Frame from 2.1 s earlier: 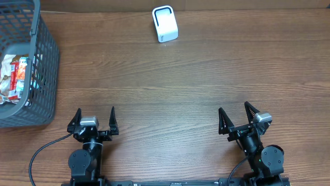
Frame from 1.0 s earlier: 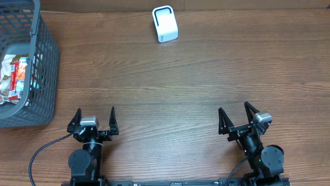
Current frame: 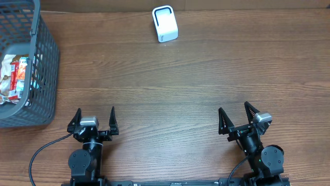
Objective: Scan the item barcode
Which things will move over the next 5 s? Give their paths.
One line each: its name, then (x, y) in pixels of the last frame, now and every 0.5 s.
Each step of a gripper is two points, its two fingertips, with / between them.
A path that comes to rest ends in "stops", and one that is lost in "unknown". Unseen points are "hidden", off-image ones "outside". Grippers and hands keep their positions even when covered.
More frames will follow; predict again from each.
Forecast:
robot's left gripper: (83, 109)/(111, 108) (83, 109)/(111, 108) (83, 109)/(111, 108) (83, 109)/(111, 108) (92, 110)/(119, 112) (84, 114)/(115, 118) (66, 88)/(104, 93) (78, 64)/(108, 65) (102, 67)/(102, 67) (90, 68)/(119, 67) (90, 68)/(119, 67)

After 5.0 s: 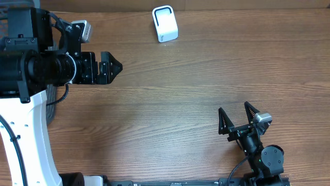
robot's left gripper: (90, 68)/(119, 67) (90, 69)/(119, 67) (84, 69)/(115, 67) (62, 74)/(96, 65) (48, 71)/(84, 62) (21, 60)/(59, 47) outside/(30, 36) outside/(2, 48) outside/(11, 55) outside/(24, 59) (17, 82)/(39, 71)

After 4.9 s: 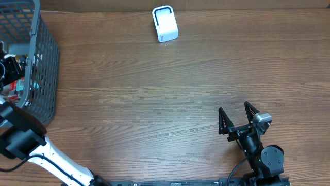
teal and orange tissue pack: (25, 74) (25, 74) (25, 74) (25, 74) (25, 74) (25, 74) (24, 72) (17, 65) (34, 58) (69, 53) (104, 48)
robot's left gripper: (14, 80)/(36, 69) (25, 85)/(45, 74) (26, 83)/(43, 74) (25, 83)/(44, 73) (25, 83)/(44, 73) (24, 83)/(44, 73) (30, 78)/(40, 73) (26, 75)/(36, 70) outside (30, 49)/(46, 43) (105, 57)/(120, 57)

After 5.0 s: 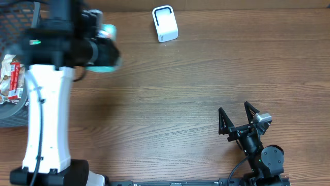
teal and orange tissue pack: (104, 48) (151, 81) (171, 95) stops
robot's left gripper: (105, 57)/(120, 57) (154, 88)/(167, 89) (164, 101)/(176, 103) (163, 98)/(182, 100) (164, 87)/(189, 91) (113, 37)/(144, 39) outside/(19, 21) outside/(1, 50) (4, 78)/(31, 71) (7, 92)/(32, 84) (14, 91)/(30, 86)

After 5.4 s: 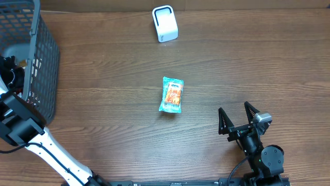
beige and brown snack pouch: (19, 82) (16, 78) (4, 58) (10, 55) (57, 70) (103, 85) (131, 95) stops
red stick packet: (15, 82) (13, 79) (2, 68) hidden hidden hidden (128, 100) (126, 99) stops
robot's left gripper: (21, 89)/(29, 86) (25, 85)/(26, 85) (2, 65)/(2, 64) outside (88, 50)/(89, 50) (131, 80)/(131, 80) (126, 99)/(141, 97) (119, 90)/(142, 86) (97, 81)/(122, 73) (87, 83)/(112, 73) (87, 83)/(112, 73)

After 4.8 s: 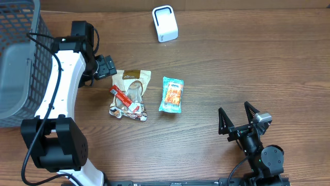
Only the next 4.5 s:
robot's right gripper: (220, 110)/(244, 103) (220, 109)/(244, 103) (220, 109)/(244, 103) (220, 109)/(244, 103) (220, 109)/(244, 103) (220, 109)/(244, 103) (220, 109)/(244, 103) (218, 113)/(241, 106) (230, 98)/(257, 92) (204, 82)/(220, 80)

